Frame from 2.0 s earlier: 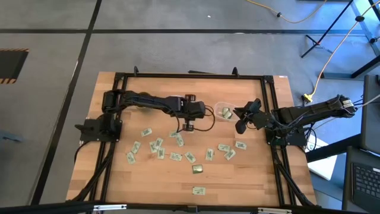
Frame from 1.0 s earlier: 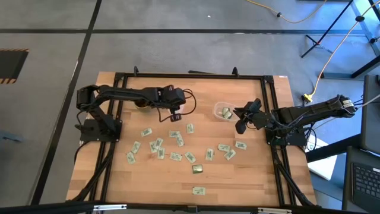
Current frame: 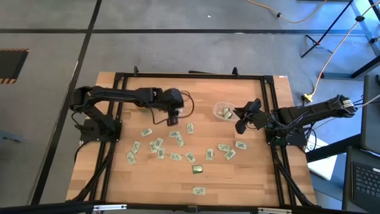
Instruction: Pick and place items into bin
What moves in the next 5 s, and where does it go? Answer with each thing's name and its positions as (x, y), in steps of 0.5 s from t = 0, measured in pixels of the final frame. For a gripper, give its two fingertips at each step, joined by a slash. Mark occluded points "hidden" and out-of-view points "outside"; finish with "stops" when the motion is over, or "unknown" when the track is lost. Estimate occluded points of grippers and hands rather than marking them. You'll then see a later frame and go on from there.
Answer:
miniature banknote: (190, 128) (190, 128) (190, 128) (190, 128) (190, 128) hidden hidden hidden hidden (177, 108) (176, 108)
robot's left gripper: (180, 109)/(181, 113) (192, 127)/(191, 134) (192, 127)/(191, 134) (191, 130)/(190, 136) (190, 131)/(190, 135) (191, 132)/(191, 133) (188, 127)/(188, 127) (183, 114)/(183, 114) (182, 105)/(182, 105) (179, 105)/(179, 105) (176, 108)/(176, 108)

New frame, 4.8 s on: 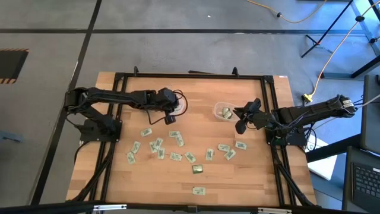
miniature banknote: (175, 134) (175, 134) (175, 134) (175, 134) (175, 134) (175, 134) (175, 134) (174, 134) (174, 132) (175, 123) (176, 114)
robot's left gripper: (176, 108)/(176, 108) (176, 105)/(176, 106) (176, 105)/(176, 107) (182, 110)/(182, 113) (182, 133)/(180, 139) (174, 131)/(174, 137) (172, 133)/(172, 138) (171, 134)/(171, 136) (172, 134)/(171, 134) (171, 129)/(171, 130) (171, 108)/(171, 109)

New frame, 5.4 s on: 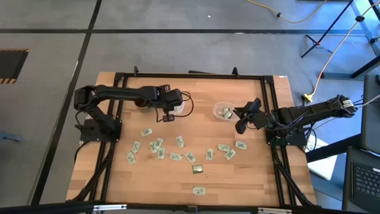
robot's left gripper: (172, 104)/(172, 105) (172, 104)/(172, 107) (180, 115)/(179, 120) (187, 134)/(183, 140) (184, 139)/(181, 144) (181, 141)/(178, 145) (180, 142)/(179, 144) (180, 143)/(179, 143) (179, 140)/(179, 141) (177, 121)/(177, 122) (178, 106)/(178, 107)

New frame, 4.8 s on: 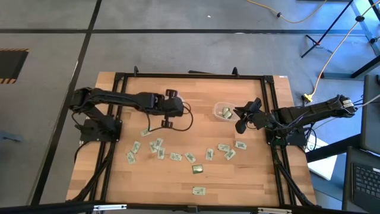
robot's left gripper: (177, 108)/(177, 109) (177, 105)/(177, 105) (176, 104)/(176, 106) (177, 101)/(177, 105) (176, 112)/(176, 116) (154, 124)/(155, 130) (147, 128)/(148, 133) (144, 130)/(145, 135) (144, 132)/(145, 135) (144, 134)/(145, 135) (156, 128)/(156, 129)

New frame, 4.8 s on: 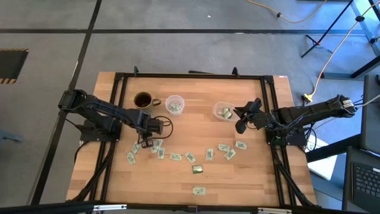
robot's left gripper: (149, 133)/(149, 134) (169, 114)/(169, 115) (173, 102)/(173, 103) (174, 102)/(175, 103) (174, 104)/(174, 106) (174, 101)/(175, 105) (166, 116)/(166, 121) (144, 132)/(146, 137) (130, 143)/(134, 147) (133, 147)/(137, 150) (133, 147)/(137, 151)

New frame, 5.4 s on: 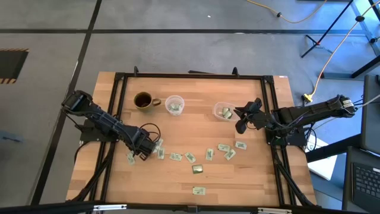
robot's left gripper: (135, 149)/(137, 150) (136, 147)/(137, 148) (151, 140)/(151, 141) (177, 114)/(177, 116) (176, 104)/(176, 105) (175, 105)/(176, 107) (172, 105)/(172, 107) (160, 117)/(161, 122) (149, 131)/(151, 136) (134, 145)/(138, 149) (129, 155)/(133, 158)

